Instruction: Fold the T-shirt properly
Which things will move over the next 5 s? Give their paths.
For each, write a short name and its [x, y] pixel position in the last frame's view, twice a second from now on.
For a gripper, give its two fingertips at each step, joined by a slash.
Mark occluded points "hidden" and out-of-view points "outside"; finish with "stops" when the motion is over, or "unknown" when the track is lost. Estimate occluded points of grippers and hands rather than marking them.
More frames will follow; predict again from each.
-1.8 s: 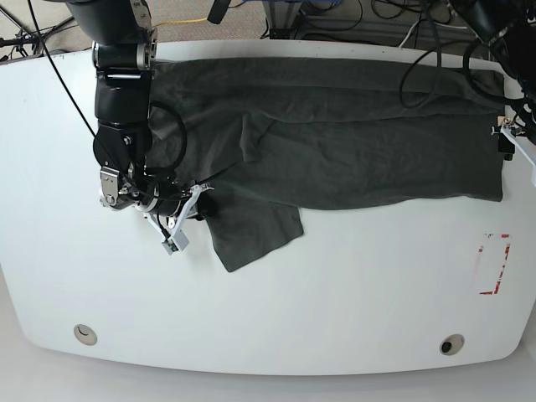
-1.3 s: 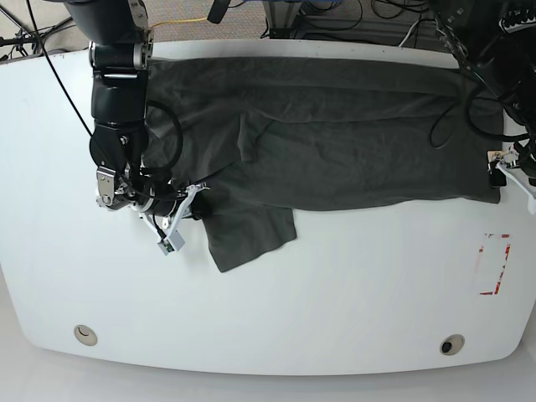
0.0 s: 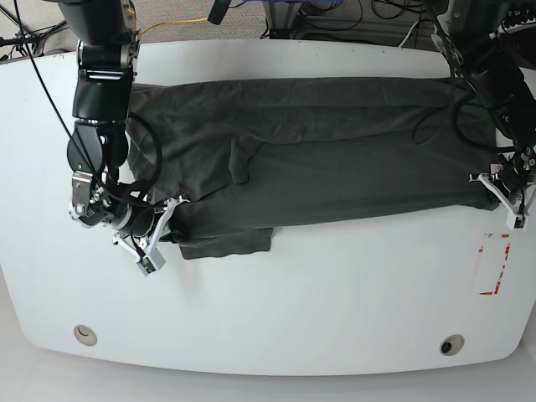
dark grey T-shirt: [300, 156] [300, 144] [299, 132] [296, 124] [295, 123] [295, 123] [295, 123] [295, 123] [294, 123] [292, 123] [293, 119]
robot's left gripper: [492, 205]/[491, 205] [497, 195]/[496, 195] [495, 180]/[494, 180] [493, 148]/[492, 147] [501, 161]/[476, 151] [491, 160]/[465, 150] [488, 134]/[463, 125] [488, 133]/[463, 125] [487, 133]/[462, 125] [487, 133]/[462, 125] [483, 135]/[458, 126]
robot's right gripper: [186, 238]/[185, 239] [153, 222]/[153, 222] [154, 162]/[153, 163] [152, 122]/[133, 131] [169, 139]/[140, 150] [192, 145]/[172, 154] [190, 179]/[153, 192] [195, 185]/[163, 189] [188, 177]/[173, 179] [180, 186]/[179, 186] [161, 158]/[160, 159]

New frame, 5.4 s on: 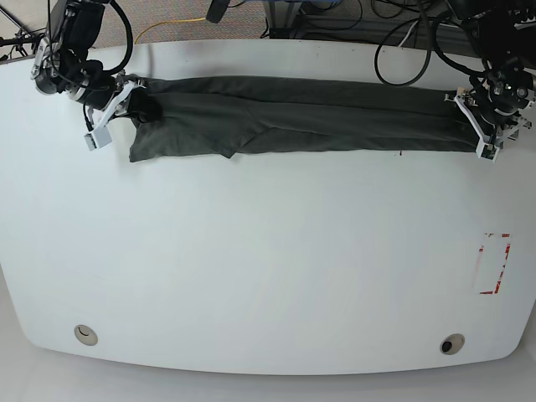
dark grey T-shirt: [295, 117] [295, 117] [295, 117] [295, 125] [288, 141] [278, 148] [278, 148] [278, 148] [278, 148] [274, 146] [263, 148]
robot's left gripper: [483, 135]/[458, 127] [483, 136]/[458, 128] [483, 140]/[458, 131] [483, 140]/[458, 132] [457, 158]/[432, 148] [493, 171]/[459, 166] [489, 144]/[461, 145] [468, 146]/[442, 146] [461, 143]/[446, 145] [445, 132]/[441, 132] [401, 144]/[397, 141]
robot's right gripper: [156, 125]/[155, 125] [142, 127]/[115, 133] [195, 129]/[184, 135] [193, 118]/[186, 122] [170, 152]/[164, 155] [157, 152]/[151, 155] stops

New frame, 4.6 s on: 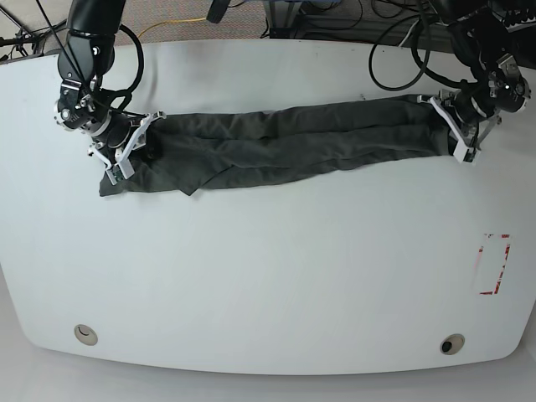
dark grey T-shirt: [273, 146] [260, 149] [247, 152] [239, 155] [239, 155] [239, 154] [240, 152] [236, 153] [234, 153] [228, 155] [218, 159]
robot's left gripper: [440, 131]/[435, 130] [392, 143]/[388, 141] [368, 167]/[364, 163] [327, 174]/[323, 170] [310, 179]/[303, 170] [280, 189]/[262, 162] [367, 180]/[347, 159] [366, 169]/[346, 150] [366, 167]/[346, 149] [366, 167]/[346, 149] [353, 165]/[334, 146]
robot's right gripper: [158, 151]/[152, 153] [160, 151]/[154, 153] [160, 151]/[154, 153] [161, 152]/[155, 154] [161, 152]/[155, 154] [162, 152]/[155, 154] [171, 149]/[158, 155] [140, 172]/[106, 176] [88, 163]/[70, 153] [124, 160]/[106, 151] [132, 153]/[131, 153]

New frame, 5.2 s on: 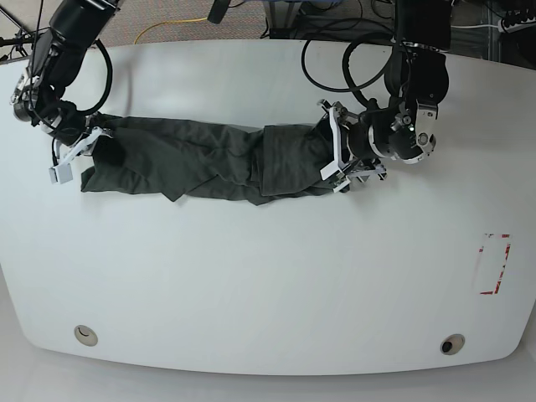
dark grey T-shirt: [214, 160] [221, 167] [228, 174] [247, 178] [258, 178] [269, 179] [276, 181] stops
robot's left gripper: [327, 167]/[309, 147] [309, 179]/[291, 160] [306, 177]/[288, 158] [306, 177]/[289, 159] [309, 178]/[291, 160] [326, 185]/[306, 171] [361, 223]/[341, 211] [447, 205]/[426, 197] [451, 183]/[430, 176] stops
robot's right gripper: [118, 166]/[116, 165] [99, 192]/[96, 193] [179, 198]/[176, 200] [252, 190]/[250, 191] [266, 198]/[254, 205] [271, 193]/[241, 209] [273, 162]/[243, 192] [324, 134]/[306, 173] [317, 134]/[300, 171] [313, 151]/[311, 154] [325, 173]/[324, 173]

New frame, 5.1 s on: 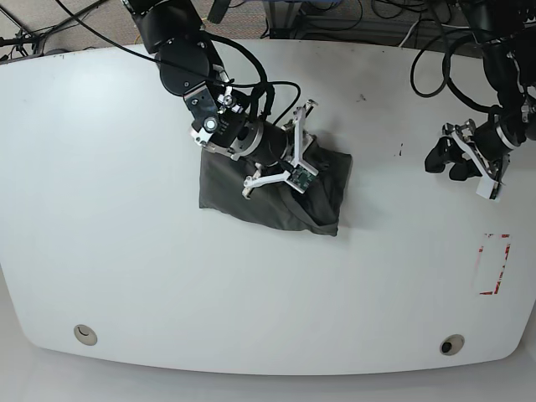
dark grey T-shirt: [276, 183] [276, 183] [276, 181] [276, 181] [282, 181] [290, 179] [290, 179] [288, 179] [287, 179] [290, 176] [302, 178]
robot's left gripper: [451, 184]/[430, 177] [450, 183]/[429, 176] [445, 182]/[425, 175] [445, 182]/[425, 175] [445, 182]/[425, 175] [444, 176]/[424, 169] [428, 193]/[407, 181] [356, 211]/[335, 193] [326, 197]/[306, 177] [349, 218]/[330, 202] [344, 255]/[325, 238]
robot's right gripper: [323, 172]/[319, 177] [325, 143]/[303, 164] [320, 134]/[299, 153] [315, 149]/[314, 150] [339, 181]/[338, 182] [377, 172]/[368, 182] [348, 175]/[324, 202] [256, 208]/[251, 213] [228, 207]/[224, 210] [229, 168]/[225, 171] [271, 136]/[267, 139]

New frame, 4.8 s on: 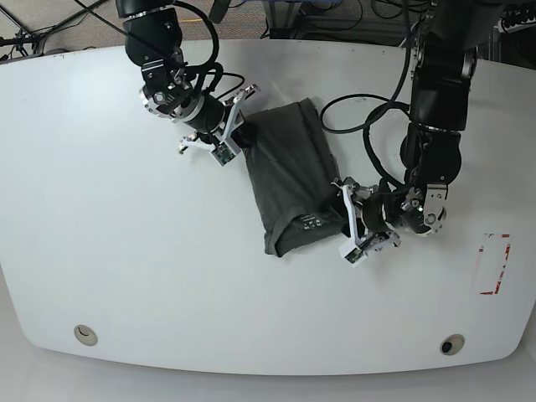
dark grey T-shirt: [295, 178] [312, 178] [312, 178] [332, 182] [382, 193] [481, 177] [521, 157] [528, 150] stops
robot's left gripper: [342, 237]/[323, 220] [339, 270]/[319, 249] [333, 228]/[303, 210] [306, 196]/[272, 179] [366, 189]/[334, 178] [502, 161]/[473, 158] outside/[518, 140] [504, 209]/[471, 203] [428, 146]/[395, 136] [410, 36]/[378, 27] outside
robot's right gripper: [252, 144]/[247, 147] [289, 133]/[284, 137] [227, 167]/[222, 170] [198, 175]/[193, 178] [185, 177]/[179, 180] [178, 172]/[173, 175] [184, 167]/[179, 170] [185, 166]/[180, 169] [167, 111]/[161, 113] [162, 40]/[157, 41] outside

